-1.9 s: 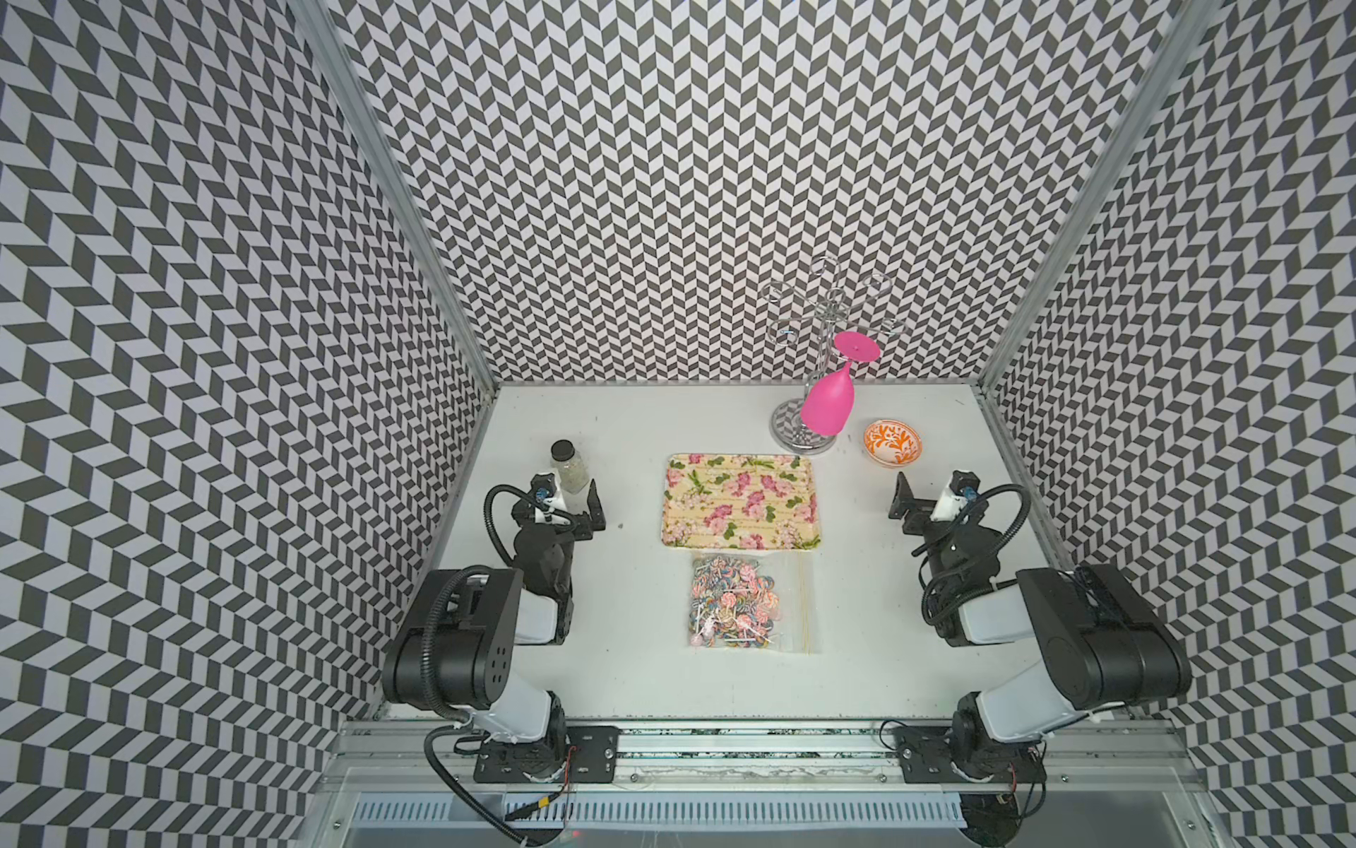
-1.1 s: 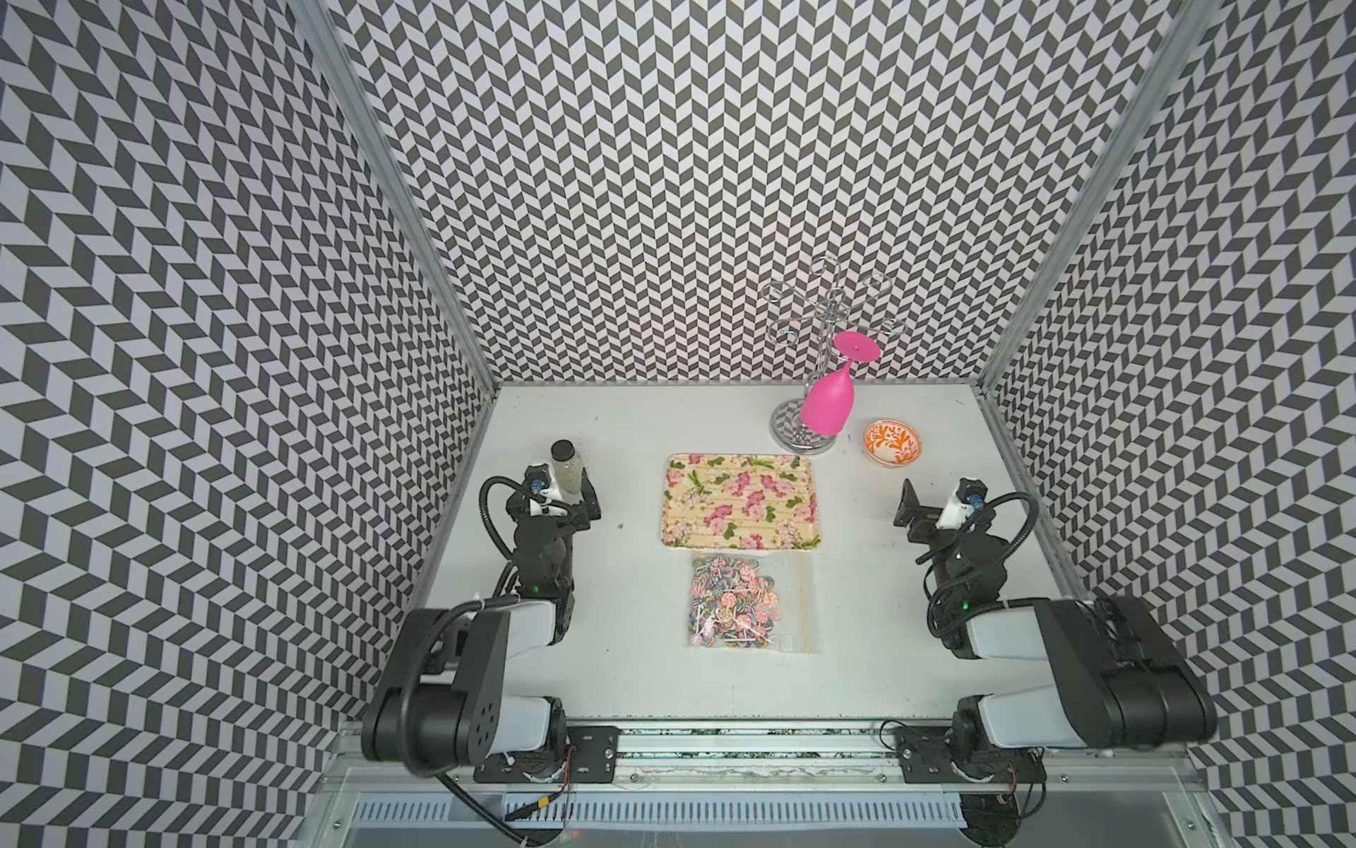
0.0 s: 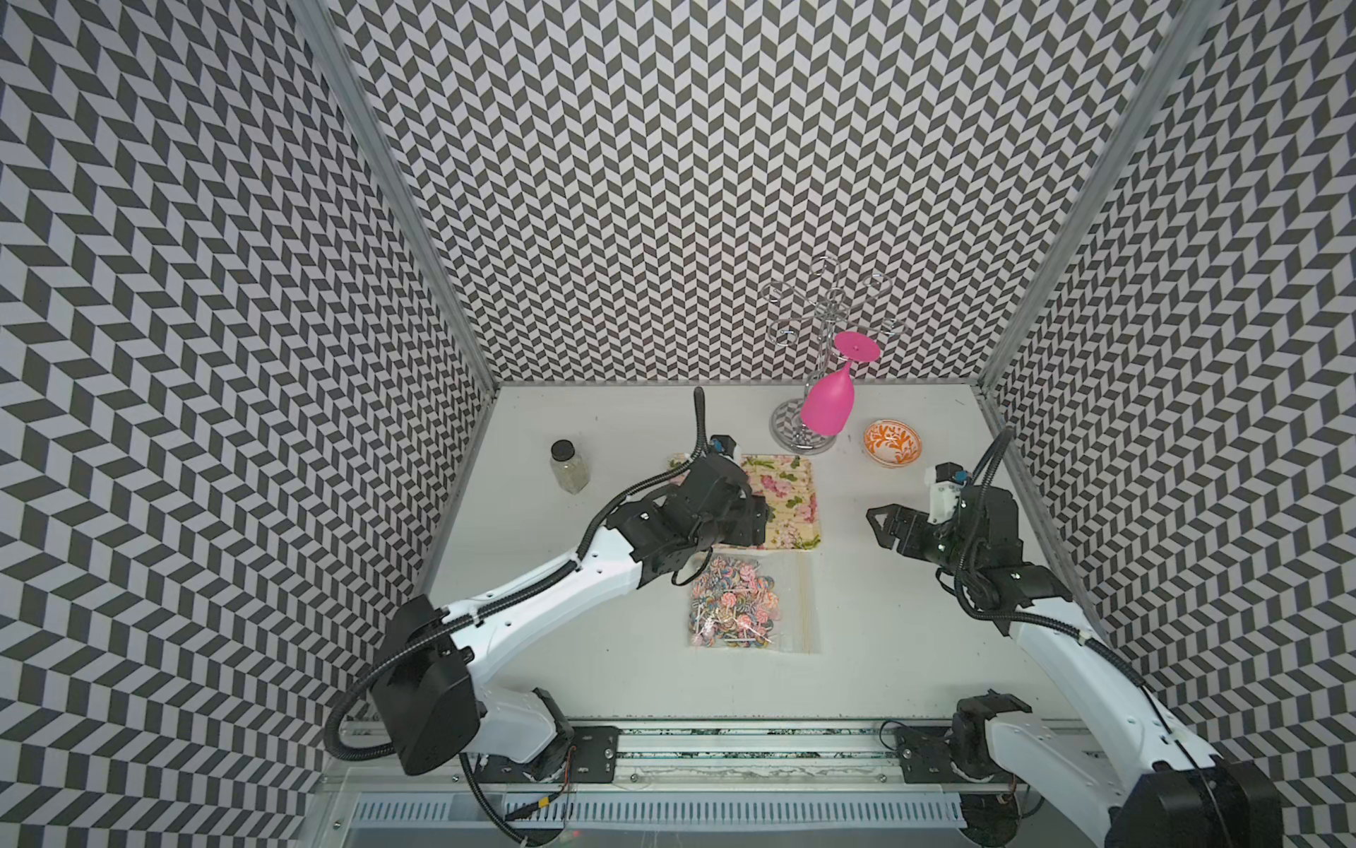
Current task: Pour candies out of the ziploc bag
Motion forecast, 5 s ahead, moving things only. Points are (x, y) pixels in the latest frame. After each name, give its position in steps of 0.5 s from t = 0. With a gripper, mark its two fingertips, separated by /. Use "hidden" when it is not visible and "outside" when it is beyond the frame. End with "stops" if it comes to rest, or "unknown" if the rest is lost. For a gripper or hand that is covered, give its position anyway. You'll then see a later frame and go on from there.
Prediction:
robot's left gripper: (727, 506)/(769, 511) (791, 556)/(821, 560) (773, 592)/(802, 596) (707, 580)/(740, 580) (674, 590)/(712, 586) (698, 594)/(717, 592) (702, 591)/(708, 590) (674, 582)/(682, 582) (694, 534)/(733, 534) (761, 589)/(780, 592) (773, 605)/(795, 608)
robot's right gripper: (869, 512)/(906, 523) (902, 506)/(940, 523) (852, 553)/(873, 561) (815, 591)/(832, 596) (808, 607)/(826, 611) (806, 605)/(824, 610) (802, 606)/(819, 609) (788, 607)/(803, 609) (797, 578)/(814, 579) (849, 559)/(867, 563) (851, 564)/(869, 569)

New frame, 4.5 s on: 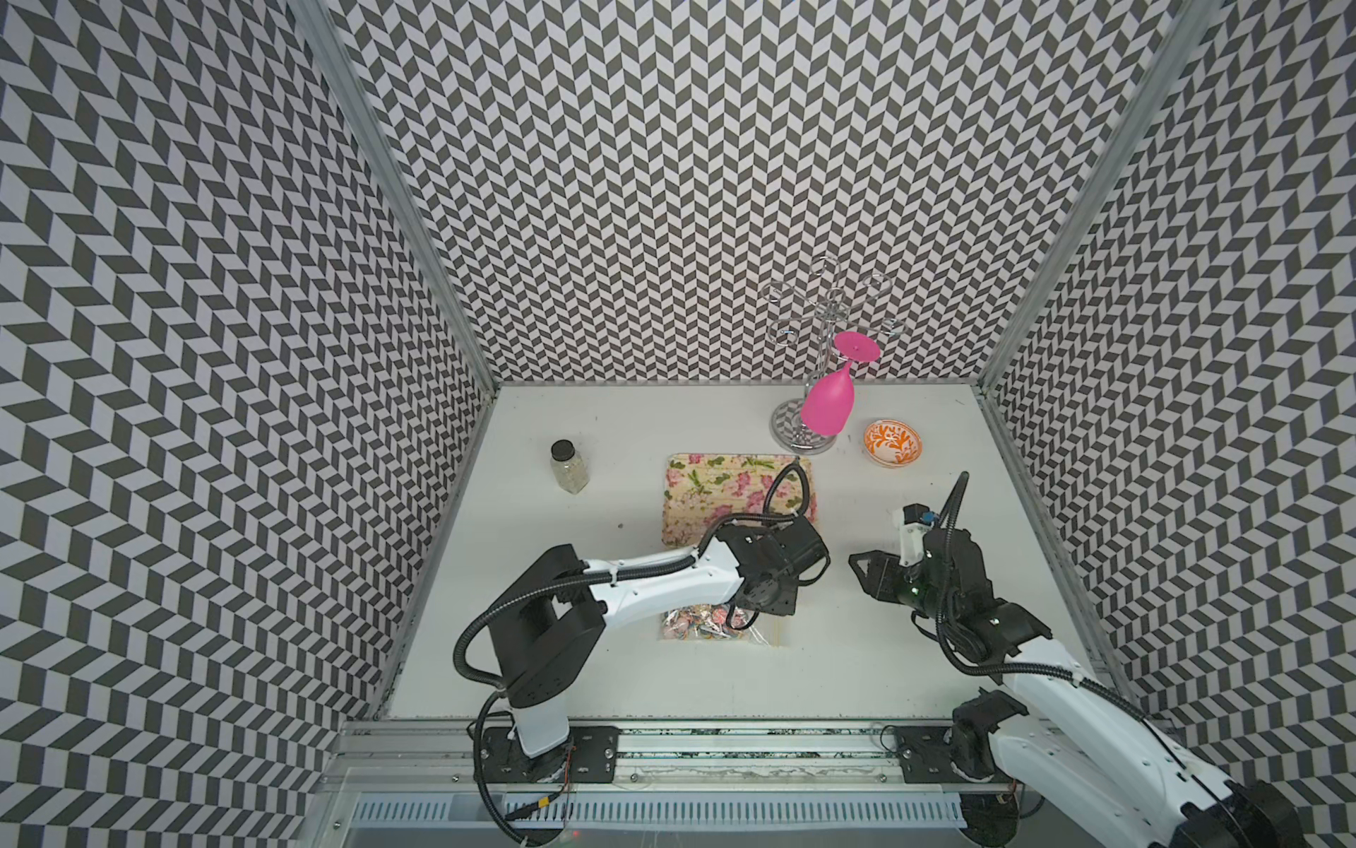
robot's right gripper: (850, 559)/(868, 563) (851, 565)/(869, 569) (851, 566)/(869, 570) (851, 565)/(869, 569) (851, 565)/(869, 569) (850, 565)/(868, 569) (825, 585)/(840, 585) (799, 602)/(811, 600) (786, 594)/(797, 594) (780, 598)/(790, 598) (779, 601)/(784, 601)

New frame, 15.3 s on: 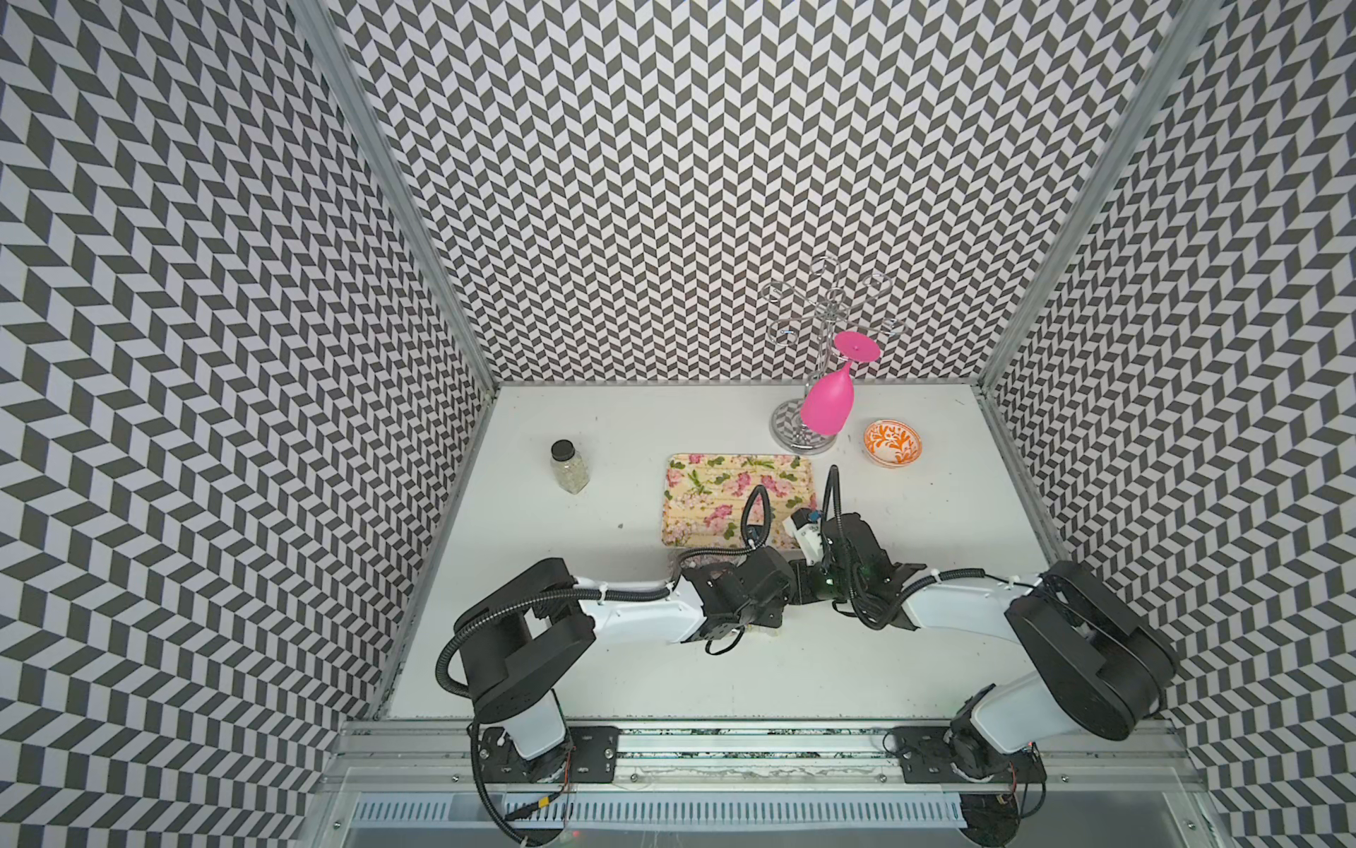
robot's left gripper: (769, 597)/(771, 597) (762, 594)/(763, 594) (753, 589)/(754, 589) (749, 570)/(750, 570) (752, 570)/(753, 570) (780, 574)/(795, 578) (755, 576)/(788, 584) (687, 576)/(718, 573) (669, 604)/(700, 598) (673, 601)/(696, 596) (683, 598)/(698, 596)
robot's right gripper: (766, 581)/(767, 581) (778, 578)/(779, 578) (790, 578)/(791, 578) (792, 576)/(794, 576) (792, 570)/(805, 568) (791, 559)/(810, 557) (777, 569)/(799, 569) (767, 587)/(788, 587) (769, 583)/(776, 583) stops

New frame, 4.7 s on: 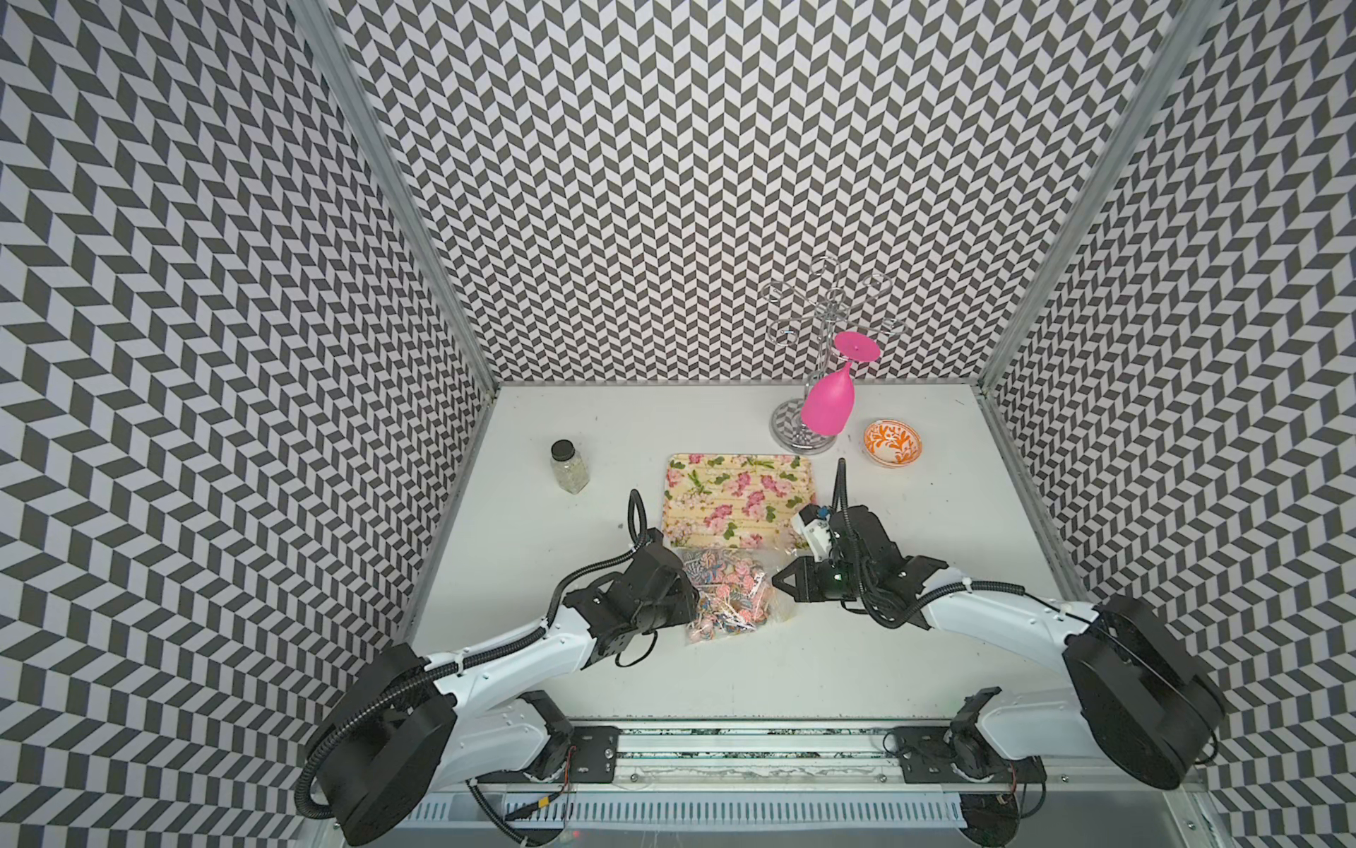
robot's left gripper: (677, 599)/(698, 595) (685, 596)/(696, 594) (683, 597)/(692, 596) (691, 591)/(692, 591) (687, 591)/(688, 590) (687, 574)/(688, 574) (690, 544)/(691, 543) (683, 596)/(700, 593) (705, 602)/(722, 598) (706, 600)/(722, 597) (717, 595)/(723, 593)
robot's right gripper: (772, 582)/(774, 582) (772, 582)/(774, 582) (772, 582)/(774, 582) (773, 582)/(774, 582) (774, 582)/(775, 582) (768, 557)/(769, 557) (761, 532)/(762, 531) (765, 540)/(766, 540) (767, 547)/(769, 546) stops

